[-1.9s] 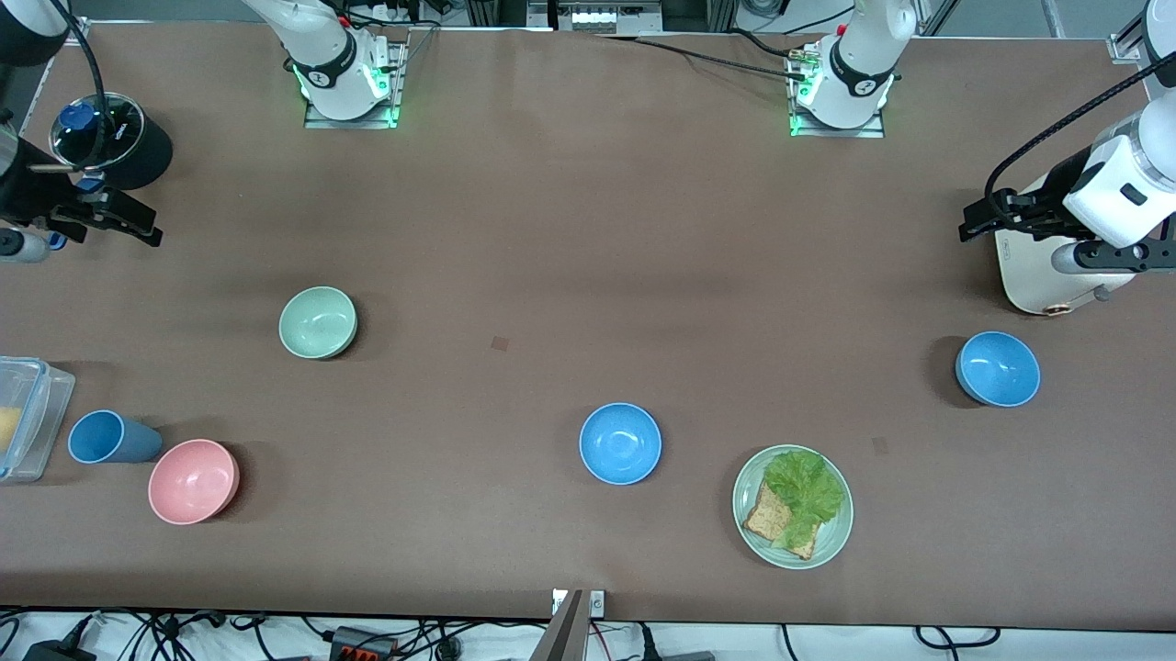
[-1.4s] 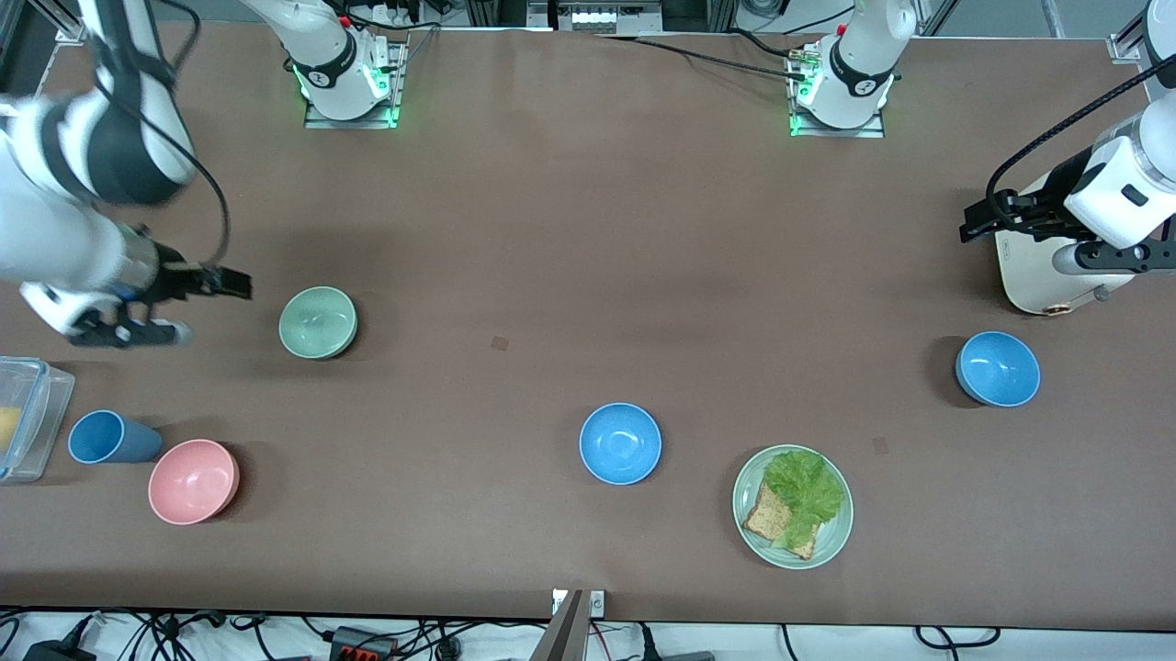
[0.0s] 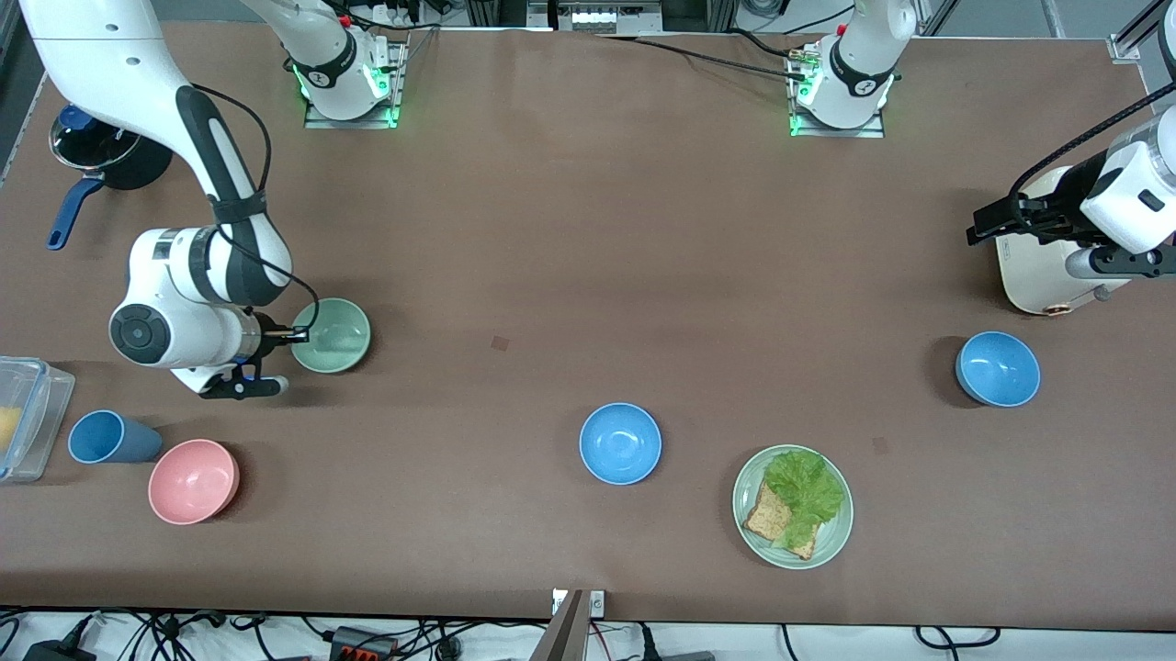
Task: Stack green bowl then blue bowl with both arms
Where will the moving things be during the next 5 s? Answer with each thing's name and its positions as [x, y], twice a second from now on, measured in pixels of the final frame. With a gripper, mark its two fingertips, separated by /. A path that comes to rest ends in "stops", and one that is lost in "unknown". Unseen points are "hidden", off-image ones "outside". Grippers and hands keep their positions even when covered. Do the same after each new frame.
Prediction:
green bowl: [331, 336] [455, 338] [583, 289] [611, 272] stops
blue bowl: [998, 369] [998, 369] [998, 369] [998, 369] [998, 369] [995, 369] [991, 369] [973, 333] [953, 289] [903, 254] [760, 251]
robot's left gripper: [970, 239]/[1035, 239] [978, 240]/[1043, 238] [1019, 277]/[1073, 266] [1021, 340]/[1074, 330] [1004, 362]/[1052, 355] [998, 364]/[1035, 362] [1008, 364]/[1031, 365] [1016, 362]/[1018, 362] [1051, 298]/[1054, 299] [937, 247]/[939, 247] [749, 232]/[752, 231]
robot's right gripper: [293, 336]/[296, 336] [415, 343]/[418, 342] [542, 292]/[545, 292] [575, 272]/[577, 272] [566, 285]/[593, 284] [457, 320]/[514, 329] [313, 357]/[370, 375] [146, 353]/[208, 363] [40, 282]/[112, 289] [45, 261]/[115, 267] [72, 248]/[140, 253]

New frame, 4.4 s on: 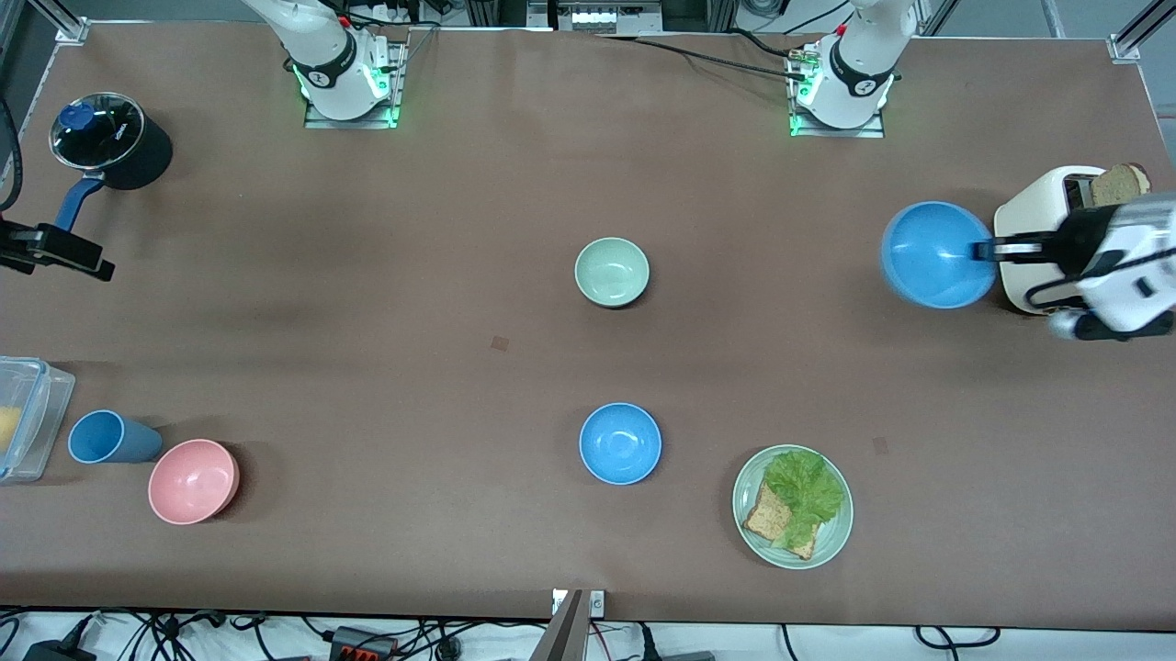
blue bowl: [937, 255] [795, 252] [652, 248] [624, 252] [617, 256] [610, 261] stops
robot's left gripper: [976, 252]/[979, 252] [798, 239]/[801, 238] [670, 226]/[673, 225] [640, 223]/[642, 222] [638, 235]/[640, 234] [638, 243]/[640, 242] [639, 246]/[641, 244] [637, 249]/[640, 247] [636, 262]/[656, 251] [673, 259]/[701, 247] [733, 263]/[791, 246]
robot's right gripper: [37, 266]/[109, 273] [63, 251]/[132, 256] [78, 235]/[145, 239] stops

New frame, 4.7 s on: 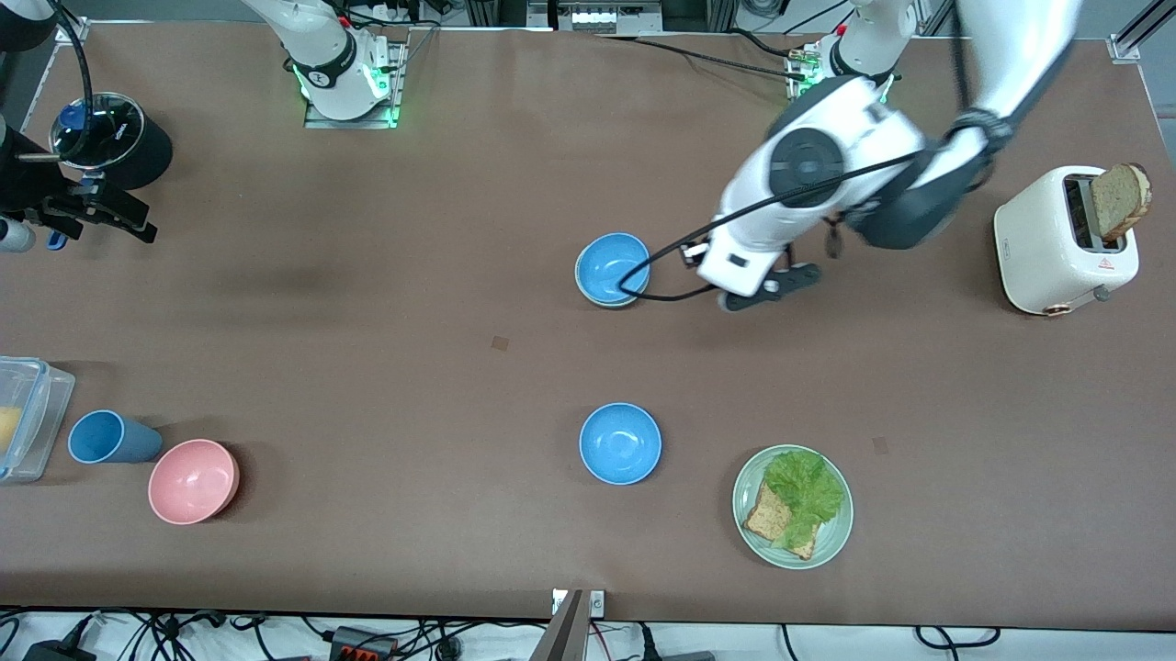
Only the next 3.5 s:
robot's left gripper: [699, 259]/[734, 247] [749, 266]/[811, 249] [867, 279]/[935, 287] [947, 279]/[1017, 285] [965, 250]/[1037, 255] [957, 250]/[1027, 254] stops

